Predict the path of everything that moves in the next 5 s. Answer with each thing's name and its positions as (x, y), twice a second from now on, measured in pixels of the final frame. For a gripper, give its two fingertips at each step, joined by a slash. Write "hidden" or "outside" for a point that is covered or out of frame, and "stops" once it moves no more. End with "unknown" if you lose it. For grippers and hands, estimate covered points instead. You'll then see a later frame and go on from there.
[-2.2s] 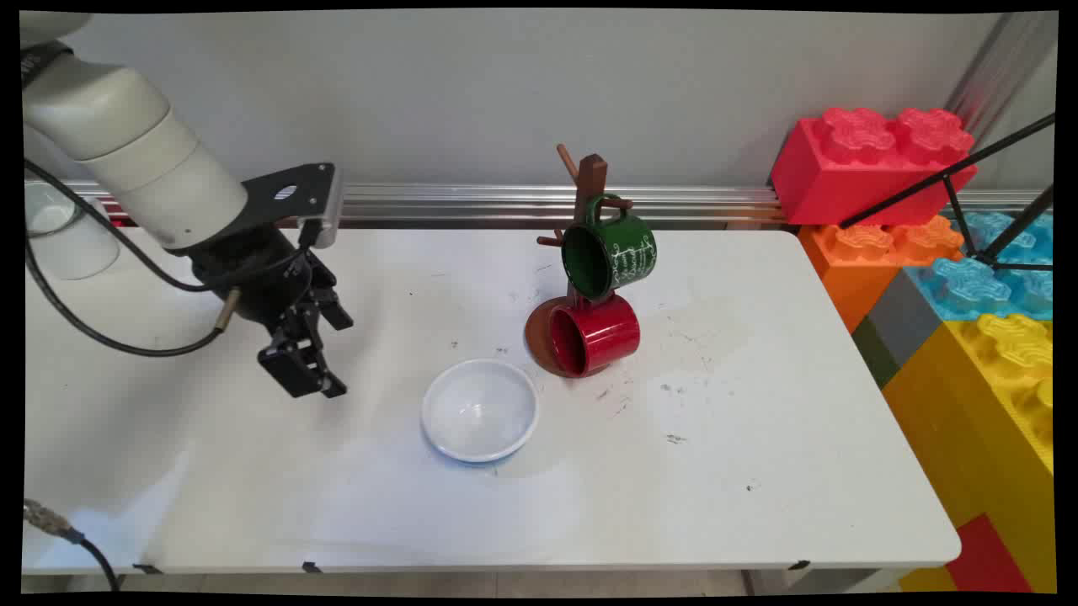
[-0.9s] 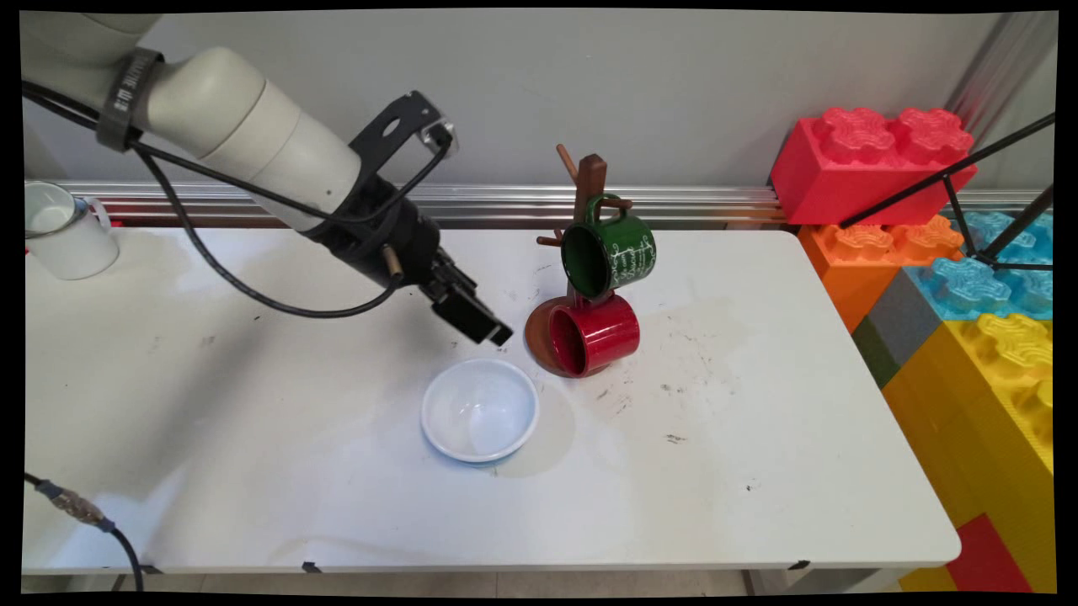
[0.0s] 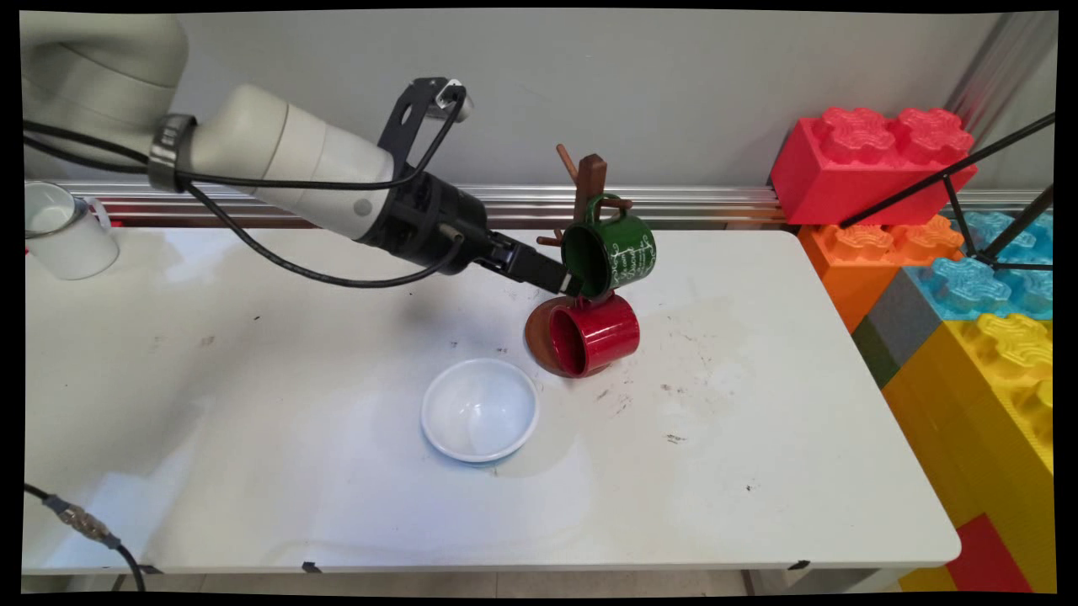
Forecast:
robot gripper: (574, 286)/(537, 253) (597, 270)/(561, 243) (608, 265)/(573, 240) (619, 261)/(584, 237) (633, 261)/(596, 237) (645, 260)/(606, 237) (646, 260)/(616, 244) (636, 258)/(618, 249) (625, 254)/(617, 251) (631, 252)/(623, 249) (644, 249)/(636, 247)

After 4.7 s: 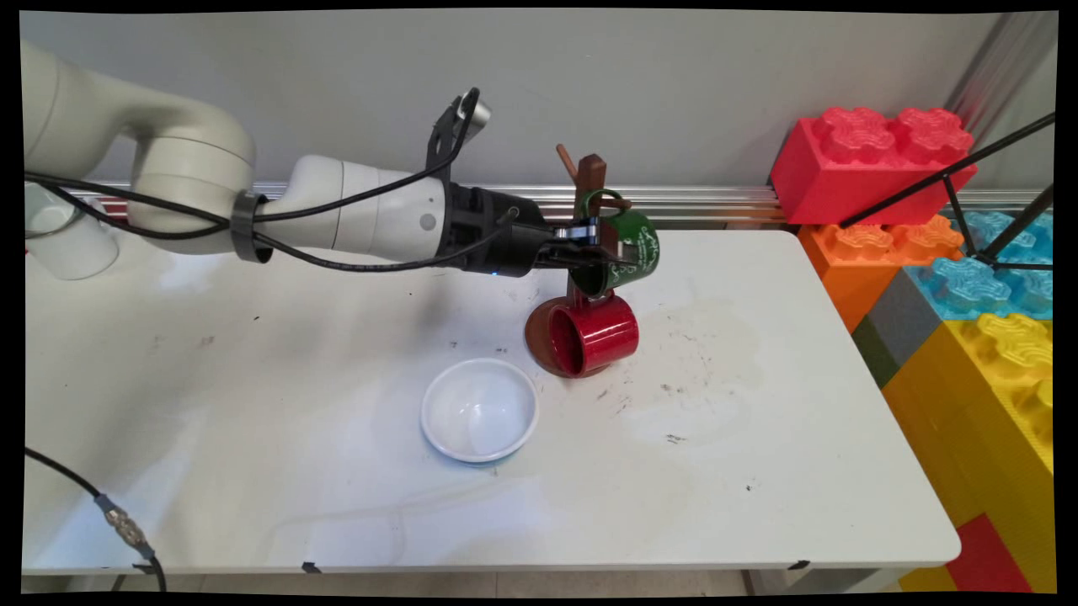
green mug: (613, 246) (627, 246) (634, 255) (645, 263) (659, 259) (662, 264) (651, 282) (623, 303) (578, 319) (531, 316) (487, 300)
robot gripper: (635, 251)/(627, 247) (649, 248)/(641, 246) (656, 256)/(647, 253) (667, 263)/(658, 260) (682, 263)/(672, 259) (686, 268)/(676, 264) (674, 290)/(663, 286) (643, 318)/(634, 312) (593, 342)/(586, 335) (539, 342)/(534, 334) (485, 326)/(484, 317)

